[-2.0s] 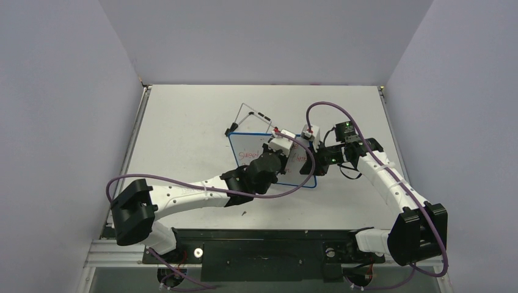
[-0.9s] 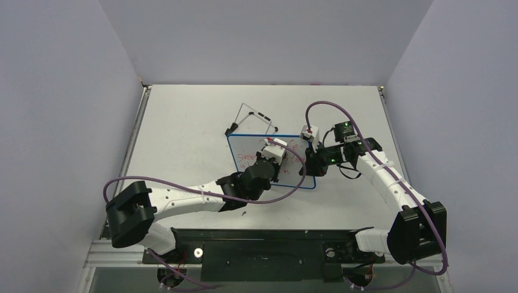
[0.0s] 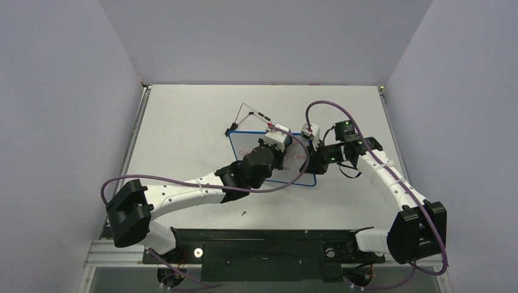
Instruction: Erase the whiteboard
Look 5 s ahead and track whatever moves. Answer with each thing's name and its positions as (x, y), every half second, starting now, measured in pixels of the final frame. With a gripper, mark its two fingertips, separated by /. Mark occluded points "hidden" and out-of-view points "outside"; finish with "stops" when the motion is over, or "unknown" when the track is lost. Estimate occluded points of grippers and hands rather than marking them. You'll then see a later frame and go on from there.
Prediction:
small blue eraser: (287, 141) (286, 147) (286, 153) (286, 154) (289, 151) (290, 152) (290, 152) (292, 149) (290, 144) (288, 140) (299, 143)
robot's left gripper: (281, 143)/(285, 145) (281, 150)/(285, 152) (280, 155)/(284, 157) (281, 157)/(285, 159) (285, 153)/(289, 155) (286, 155)/(289, 157) (288, 155)/(291, 157) (292, 152)/(295, 153) (286, 144)/(290, 145) (288, 144)/(292, 145) (299, 149)/(303, 150)

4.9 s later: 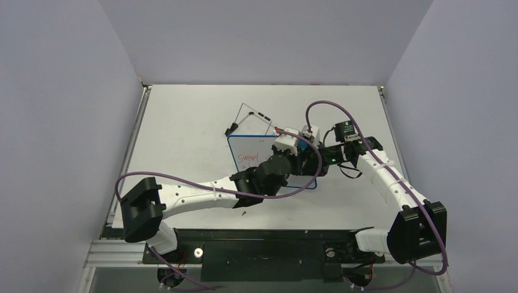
small blue eraser: (301, 143) (281, 142) (290, 146) (299, 151) (300, 156) (265, 149) (239, 152) (246, 154) (263, 149) (259, 148) (229, 163)
robot's left gripper: (299, 149)/(303, 150) (277, 146)/(281, 147) (290, 148)/(294, 149) (297, 151)/(301, 153) (279, 160)/(283, 162) (261, 158)/(265, 159) (234, 152)/(238, 152) (250, 160)/(253, 161) (292, 147)/(295, 148) (252, 152)/(256, 153) (227, 168)/(230, 169)

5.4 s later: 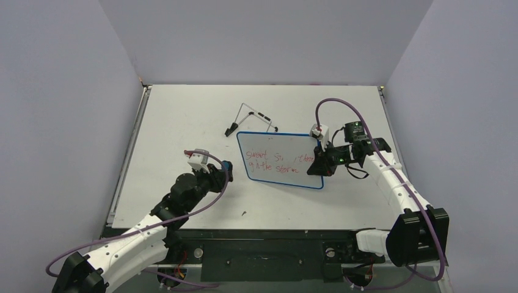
blue-framed whiteboard: (282, 159) (278, 159) (273, 160) (265, 163) (267, 159) stops
small blue eraser: (227, 168) (230, 167) (232, 167) (227, 170) (228, 162) (233, 153) (232, 156) (231, 158) (233, 152) stops
robot's left gripper: (227, 171)/(230, 171) (230, 176)/(233, 176) (234, 168)/(237, 169) (227, 172)/(229, 173) (228, 166)/(231, 166) (231, 159)/(234, 159) (233, 152)/(237, 153) (227, 165)/(231, 165) (234, 149)/(238, 150) (230, 159)/(233, 160) (236, 146)/(240, 146)
robot's right gripper: (308, 171)/(308, 171) (306, 171)/(306, 170) (300, 171)/(300, 171) (293, 175)/(293, 174) (293, 172)/(293, 172) stops

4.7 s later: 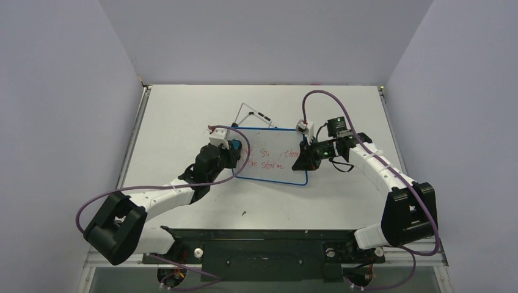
small blue eraser: (236, 145) (234, 154) (239, 155) (239, 151) (241, 151) (242, 152) (241, 156) (248, 147) (246, 151) stops
robot's left gripper: (235, 150)/(238, 150) (232, 161)/(236, 161) (237, 159)/(240, 159) (237, 156)/(240, 156) (239, 161)/(242, 161) (241, 155)/(244, 156) (240, 160)/(243, 161) (245, 152)/(248, 153) (245, 154)/(248, 155) (247, 156)/(250, 157) (250, 156)/(253, 157)

